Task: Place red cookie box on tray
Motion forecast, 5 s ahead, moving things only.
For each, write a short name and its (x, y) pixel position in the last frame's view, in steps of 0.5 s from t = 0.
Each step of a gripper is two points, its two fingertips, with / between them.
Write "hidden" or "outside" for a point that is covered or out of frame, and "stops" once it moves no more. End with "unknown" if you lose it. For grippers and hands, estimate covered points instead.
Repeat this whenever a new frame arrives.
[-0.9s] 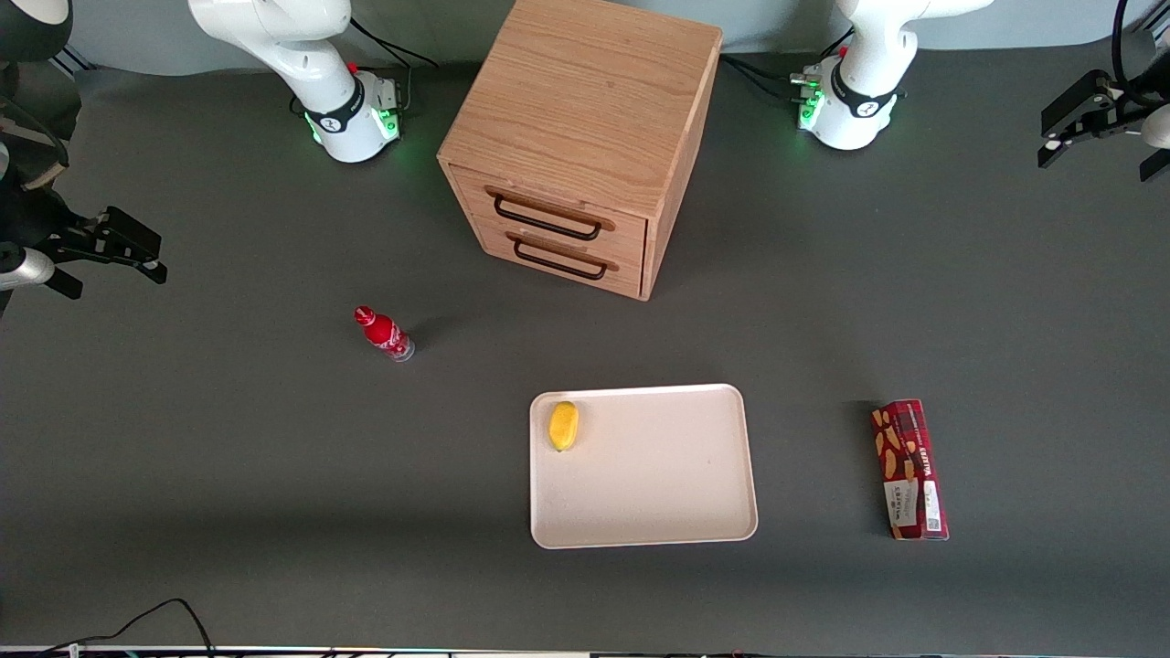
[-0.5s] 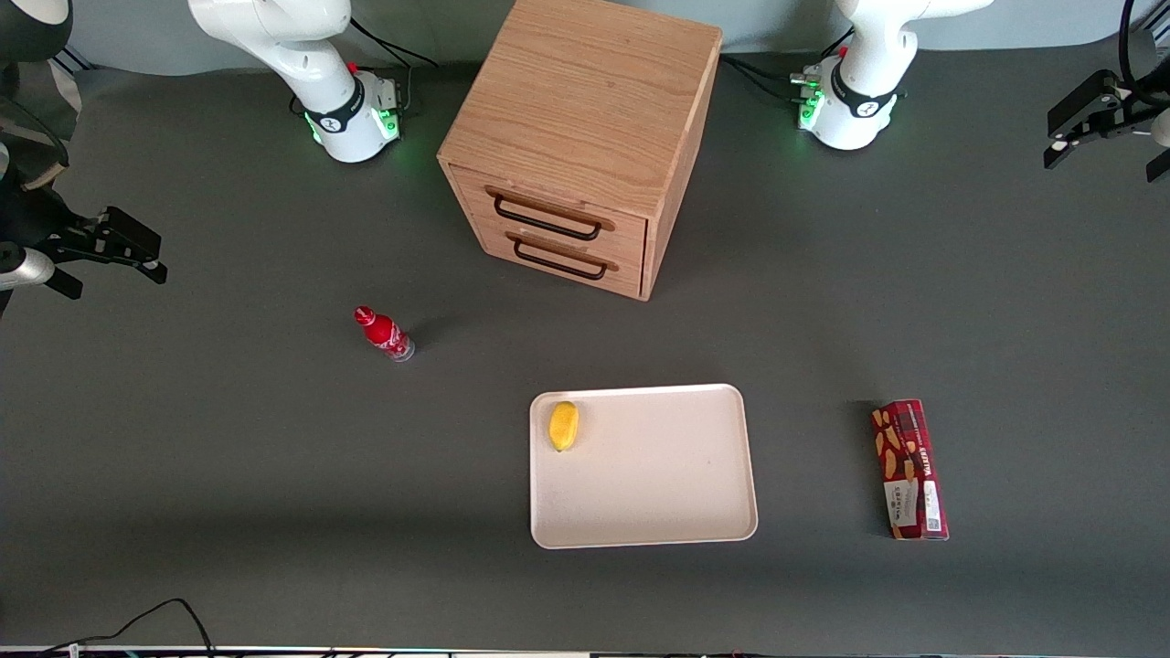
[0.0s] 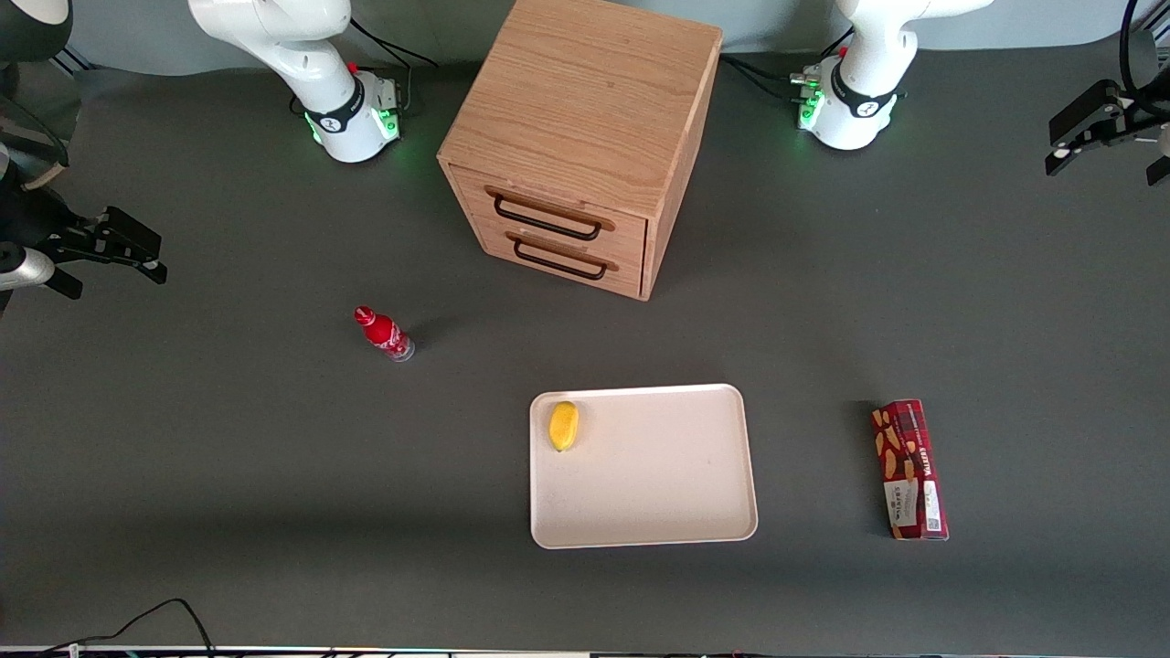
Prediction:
red cookie box: (909, 470) (909, 470) (909, 470) (909, 470) (912, 474) (914, 477) (868, 417) (762, 408) (725, 440) (716, 451) (715, 451)
gripper: (1049, 169)/(1144, 178) (1016, 289)/(1101, 298) (934, 457)/(997, 461) (904, 494)/(960, 496) (898, 489)/(932, 489) (915, 499)/(926, 499) (891, 451)/(901, 450) (753, 423)/(762, 422) (720, 470)/(729, 470) (710, 471)/(722, 471) (718, 474)/(771, 470)

